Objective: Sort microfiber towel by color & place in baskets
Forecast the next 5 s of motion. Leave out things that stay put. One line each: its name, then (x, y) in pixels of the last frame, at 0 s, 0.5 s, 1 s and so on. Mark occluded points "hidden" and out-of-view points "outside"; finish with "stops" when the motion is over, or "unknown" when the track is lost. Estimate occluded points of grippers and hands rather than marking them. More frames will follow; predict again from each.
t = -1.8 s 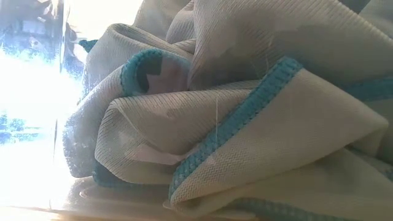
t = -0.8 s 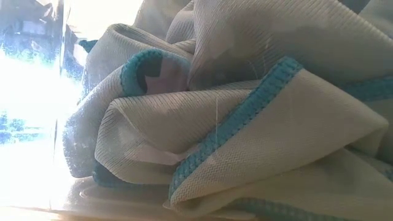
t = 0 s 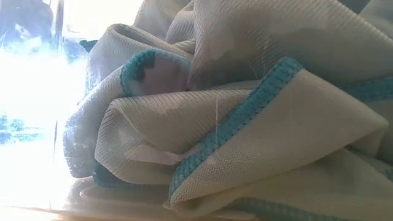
grey towel with teal trim: hidden hidden hidden hidden hidden hidden (181, 6) (193, 14) (194, 15) (191, 14) (190, 14)

